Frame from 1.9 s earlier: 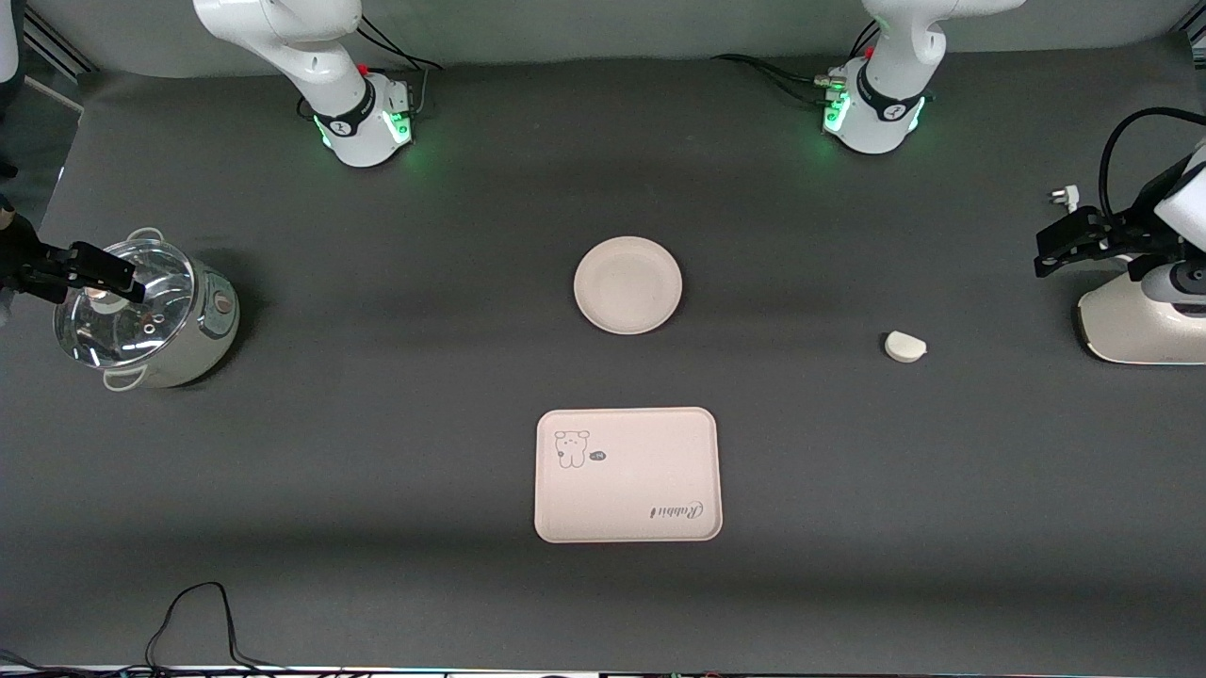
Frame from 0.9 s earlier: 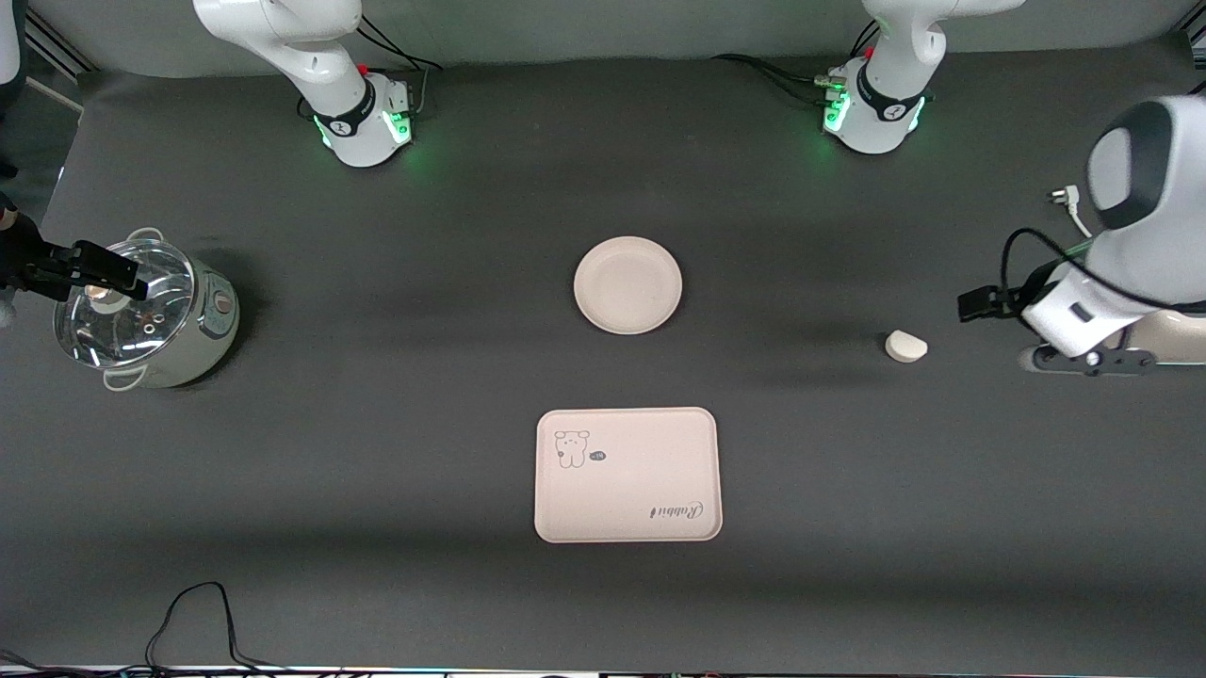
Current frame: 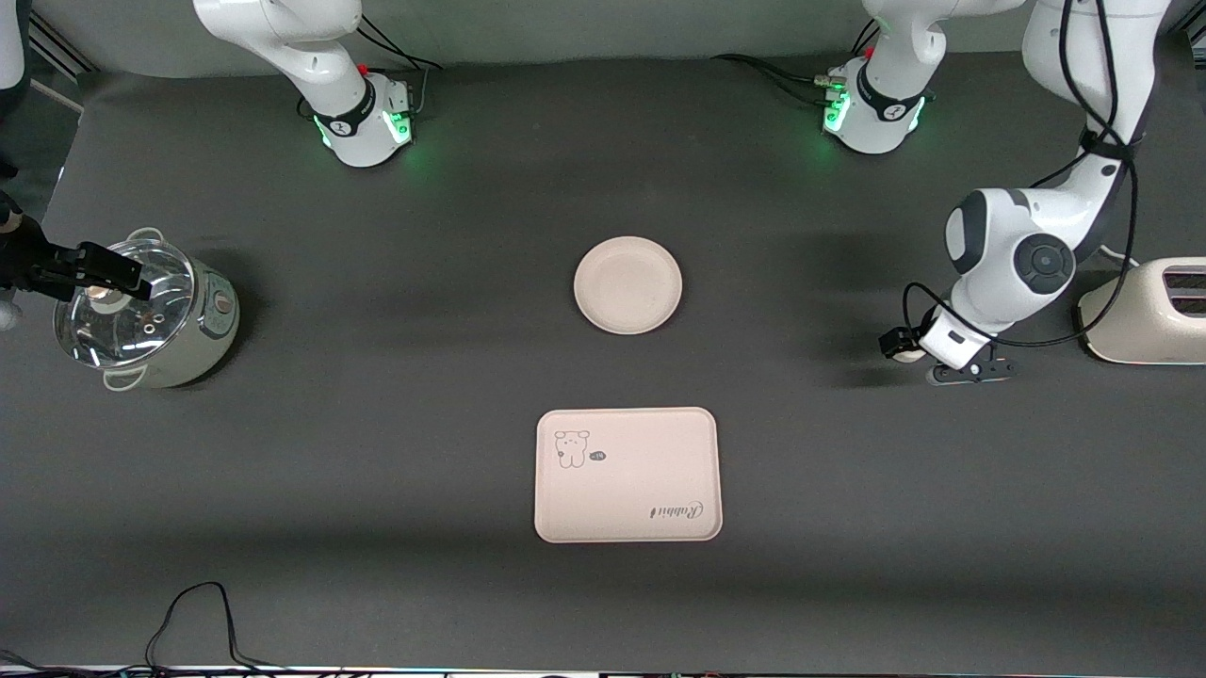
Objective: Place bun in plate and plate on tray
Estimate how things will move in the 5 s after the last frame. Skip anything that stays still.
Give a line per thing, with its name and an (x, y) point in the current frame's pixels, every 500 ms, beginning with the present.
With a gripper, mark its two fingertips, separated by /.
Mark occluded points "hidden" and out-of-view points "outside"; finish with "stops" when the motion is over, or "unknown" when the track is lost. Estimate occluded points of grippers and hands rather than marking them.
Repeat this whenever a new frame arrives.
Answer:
white bun: (904, 347) (904, 347) (858, 326) (773, 307) (654, 288) (614, 285) (610, 296) stops
robot's left gripper: (889, 353)/(938, 348) (887, 351)/(926, 346) (895, 342)/(908, 341) (733, 288)/(740, 286) (644, 288)/(651, 286) (627, 282)/(637, 278) (609, 292)/(651, 275) (609, 294)/(653, 277) (659, 336)/(710, 323) (831, 357)/(895, 348) (993, 272)/(1070, 270)
robot's right gripper: (75, 294)/(145, 293) (75, 294)/(146, 293) (74, 294)/(145, 293) (73, 294)/(144, 293) (73, 293)/(143, 293) (74, 291)/(144, 291) (74, 291)/(144, 290) (76, 291)/(147, 290) (136, 290)/(207, 286) (322, 246)/(393, 243) (500, 183)/(568, 176)

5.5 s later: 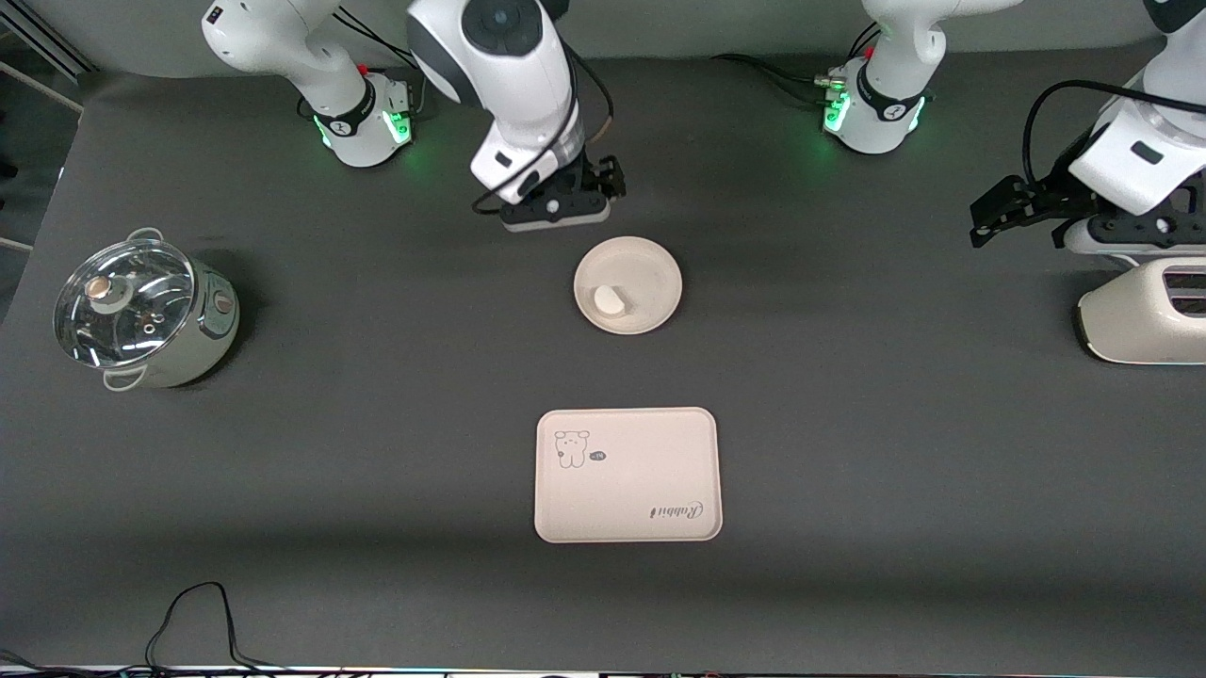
white bun: (609, 299) (609, 299) (609, 299) (604, 301) (611, 304) (622, 308) (630, 308) (631, 304) (625, 341) (618, 412) (619, 475)
round cream plate: (627, 284) (627, 284) (627, 284) (627, 284) (630, 286) (632, 287) (634, 286) (631, 281) (624, 316) (619, 382) (622, 445)
robot's left gripper: (977, 241)/(1053, 241) (961, 243)/(1036, 243) stops
robot's right gripper: (544, 215)/(604, 208) (548, 261)/(599, 257) (547, 289)/(594, 286) (547, 292)/(587, 290) (561, 289)/(584, 289) (579, 288)/(581, 288) (581, 288)/(583, 288) (574, 279)/(576, 278) (567, 276)/(569, 276) (543, 351)/(545, 350) (552, 459)/(555, 458)

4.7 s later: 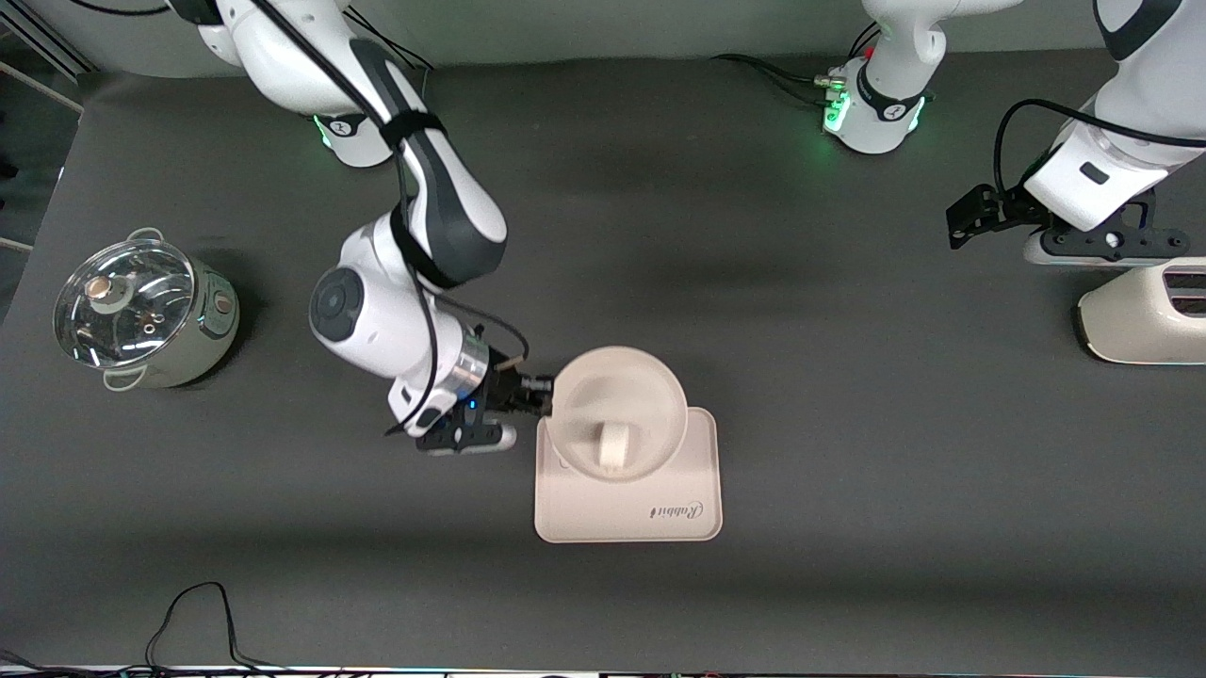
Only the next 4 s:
white bun: (614, 444) (624, 502) (624, 498) stops
round cream plate: (616, 412) (627, 473) stops
robot's right gripper: (545, 412)/(548, 412) (558, 468)/(560, 468) (576, 456)/(578, 456) (571, 458)/(573, 458) (549, 462)/(574, 465) (414, 411)/(471, 411) (218, 319)/(290, 323) (86, 290)/(151, 296) (86, 287)/(153, 291)

